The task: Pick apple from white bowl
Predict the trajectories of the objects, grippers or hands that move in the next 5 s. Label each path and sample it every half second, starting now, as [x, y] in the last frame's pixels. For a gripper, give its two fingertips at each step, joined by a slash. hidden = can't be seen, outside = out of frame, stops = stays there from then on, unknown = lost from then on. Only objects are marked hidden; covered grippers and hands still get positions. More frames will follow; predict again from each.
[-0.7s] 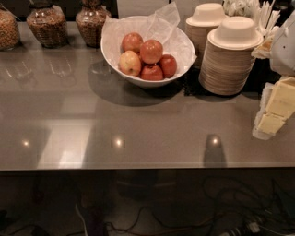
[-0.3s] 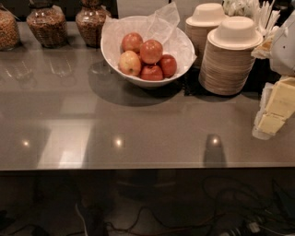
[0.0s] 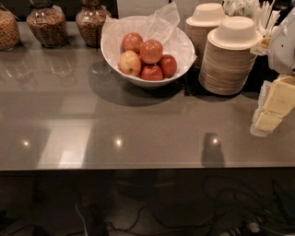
robot gripper: [259, 132]/[253, 51] [236, 112]/[239, 32] [211, 88]/[221, 11] [191, 75]/[196, 3] [179, 70]/[180, 4] [171, 69]/[169, 8] [162, 67]/[159, 13] [158, 57]/[158, 31] [156, 58]/[158, 32] [156, 63]/[157, 27] [154, 65]/[154, 28]

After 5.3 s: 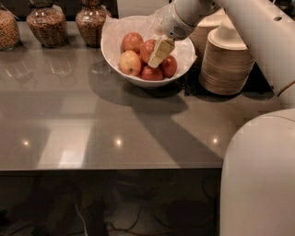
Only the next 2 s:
red apple: [151, 51] [151, 51] [151, 52] [159, 52] [166, 52]
robot gripper: [153, 65]/[153, 29] [151, 66]/[152, 34] [150, 65]/[153, 41] [159, 65]/[161, 40] [167, 66]/[169, 40]

